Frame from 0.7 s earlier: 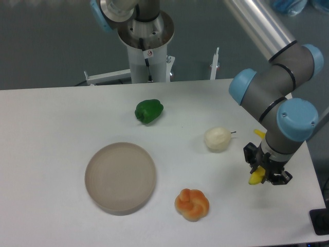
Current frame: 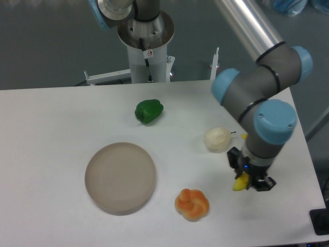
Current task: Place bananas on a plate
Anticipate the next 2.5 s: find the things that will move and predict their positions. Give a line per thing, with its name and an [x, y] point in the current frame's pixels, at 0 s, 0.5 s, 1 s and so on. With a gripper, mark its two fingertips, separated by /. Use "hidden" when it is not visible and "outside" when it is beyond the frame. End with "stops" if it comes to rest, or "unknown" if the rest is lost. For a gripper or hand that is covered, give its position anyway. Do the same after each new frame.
yellow banana: [249, 163] [185, 170] [154, 172] [137, 175] [129, 177] [128, 177]
gripper: [247, 184]/[243, 180] [171, 189]/[167, 185] [146, 191]/[142, 188] [133, 195]/[127, 191] [134, 197]/[110, 182] [151, 195]/[124, 180]

